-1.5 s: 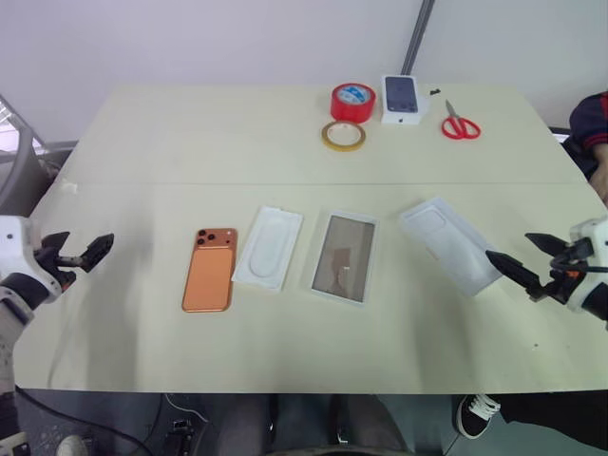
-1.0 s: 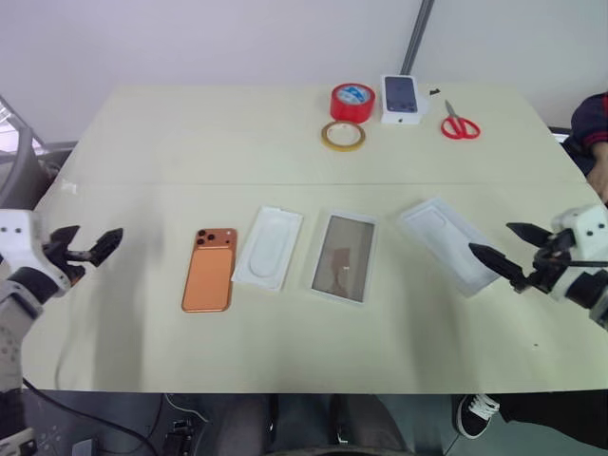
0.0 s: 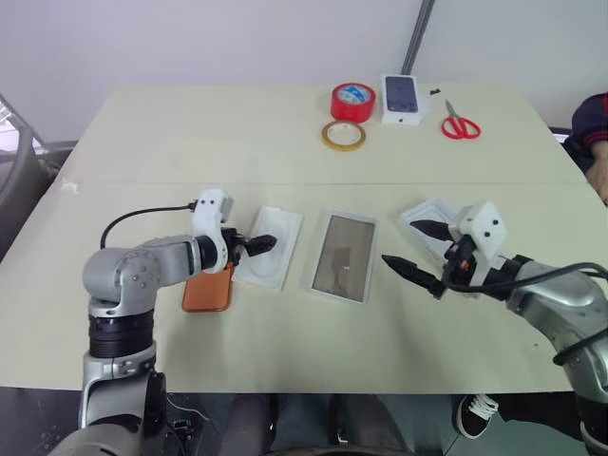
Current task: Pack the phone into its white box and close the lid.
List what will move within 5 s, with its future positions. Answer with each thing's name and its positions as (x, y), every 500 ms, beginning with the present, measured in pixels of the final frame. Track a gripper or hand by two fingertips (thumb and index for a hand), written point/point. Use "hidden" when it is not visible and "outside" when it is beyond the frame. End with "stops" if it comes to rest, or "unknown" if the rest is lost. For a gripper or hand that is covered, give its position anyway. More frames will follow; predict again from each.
white insert tray: (268, 248) (269, 243) (271, 237) (267, 226) (257, 211) (270, 218) (296, 242) (296, 248) (296, 254) (296, 256) (298, 266)
white box base with brown interior: (344, 257) (347, 257) (350, 257) (351, 256) (314, 260) (301, 261) (301, 261) (299, 262) (298, 262) (297, 262) (298, 269)
left gripper: (276, 239)/(259, 244) (270, 234)/(258, 239) (264, 229)/(256, 235) (254, 219)/(250, 224) (241, 206)/(238, 209) (255, 212)/(252, 216) (277, 236)/(272, 239) (260, 247)/(250, 242) (242, 258)/(227, 244) (237, 282)/(224, 259) (239, 288)/(227, 264)
right gripper: (382, 256)/(409, 223) (369, 270)/(391, 239) (355, 285)/(373, 254) (346, 300)/(361, 270) (317, 308)/(329, 270) (318, 299)/(323, 257) (346, 273)/(356, 240) (326, 258)/(332, 238) (305, 243)/(308, 236) (295, 279)/(296, 276) (295, 296)/(296, 294)

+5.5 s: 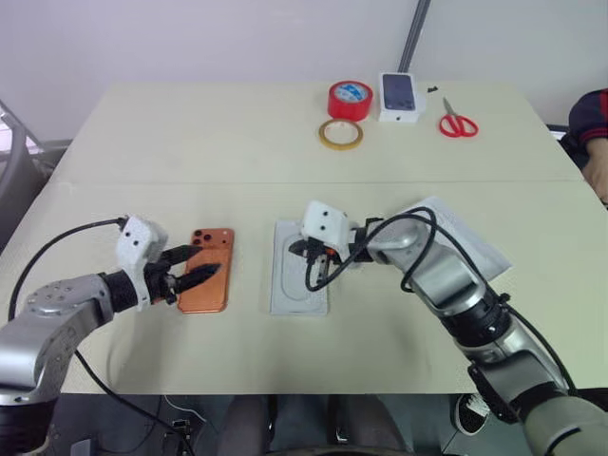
orange phone: (206, 271) (202, 273) (209, 273) (225, 272) (226, 267) (224, 268) (226, 267) (250, 260) (300, 253) (305, 262) (302, 268)
left gripper: (221, 265)/(203, 248) (188, 261)/(183, 267) (220, 272)/(212, 281) (238, 275)/(228, 284) (251, 277)/(239, 288) (240, 270)/(231, 279) (225, 265)/(219, 272) (239, 258)/(234, 264) (289, 251)/(284, 256) (295, 258)/(291, 263) (294, 251)/(287, 259)
right gripper: (288, 250)/(290, 247) (244, 257)/(246, 255) (237, 269)/(237, 265) (244, 269)/(245, 265) (245, 268)/(246, 264) (244, 268)/(245, 264) (247, 264)/(248, 261) (278, 254)/(279, 250) (344, 244)/(346, 241) (351, 237)/(352, 235) (350, 239)/(351, 237)
human hand: (595, 191)/(605, 203) (582, 182)/(593, 194) (582, 176)/(588, 184) (593, 190)/(602, 201) (593, 191)/(603, 205) (590, 189)/(601, 202) (589, 188)/(600, 200) (590, 189)/(601, 201) (589, 188)/(600, 201) (596, 193)/(606, 206) (594, 191)/(604, 204)

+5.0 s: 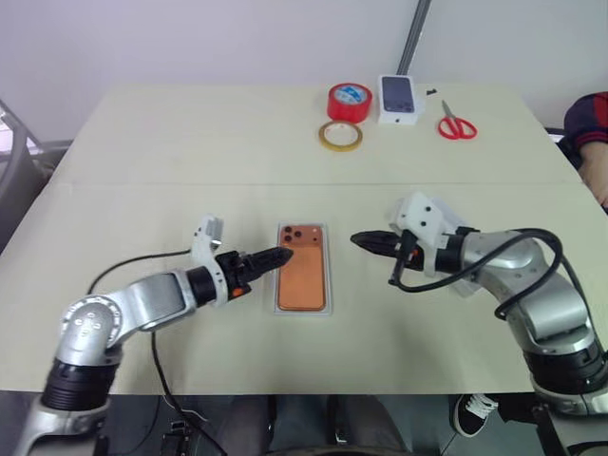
orange phone: (302, 268) (303, 268) (317, 267) (366, 275) (380, 279) stops
white insert tray: (303, 267) (303, 267) (317, 267) (366, 275) (380, 279) (382, 279) (383, 279) (382, 279) (381, 278) (380, 277) hidden
white box base with brown interior: (303, 270) (303, 270) (317, 269) (365, 276) (381, 280) stops
white box lid with orange phone picture: (453, 246) (453, 246) (459, 248) (463, 250) (461, 249) (461, 247) (462, 246) (428, 246) (372, 248) (348, 251) (360, 256)
left gripper: (294, 251)/(287, 259) (242, 255)/(237, 260) (283, 274)/(280, 278) (337, 281)/(334, 284) (344, 280)/(341, 283) (327, 273)/(325, 275) (321, 279)/(319, 282) (318, 270)/(316, 273) (316, 254)/(315, 257) (325, 245)/(323, 248) (333, 249)/(331, 252)
right gripper: (350, 239)/(351, 237) (350, 244)/(351, 241) (346, 264)/(348, 260) (393, 282)/(394, 279) (420, 284)/(423, 277) (434, 271)/(445, 261) (437, 258)/(444, 260) (412, 250)/(416, 253) (368, 241)/(372, 245) (358, 237)/(361, 241) (375, 248)/(378, 251)

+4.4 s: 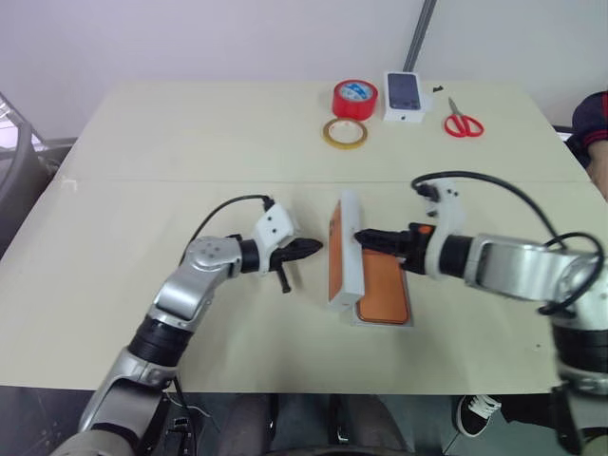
white box lid with orange phone picture: (346, 250) (357, 255) (369, 259) (382, 267) (387, 271) stops
left gripper: (323, 244)/(321, 247) (331, 248)/(329, 251) (339, 252)/(337, 255) (349, 257)/(347, 260) (353, 265)/(351, 268) (353, 269)/(352, 272) (350, 264)/(348, 267) (351, 266)/(349, 269) (351, 272)/(349, 274) (347, 259)/(345, 262) (356, 248)/(354, 251)
right gripper: (354, 235)/(357, 238) (371, 246)/(374, 249) (388, 258)/(391, 260) (404, 269)/(407, 271) (409, 276)/(411, 278) (410, 279)/(412, 281) (406, 276)/(409, 278) (406, 277)/(409, 279) (407, 281)/(410, 283) (408, 283)/(411, 285) (409, 289)/(412, 288)

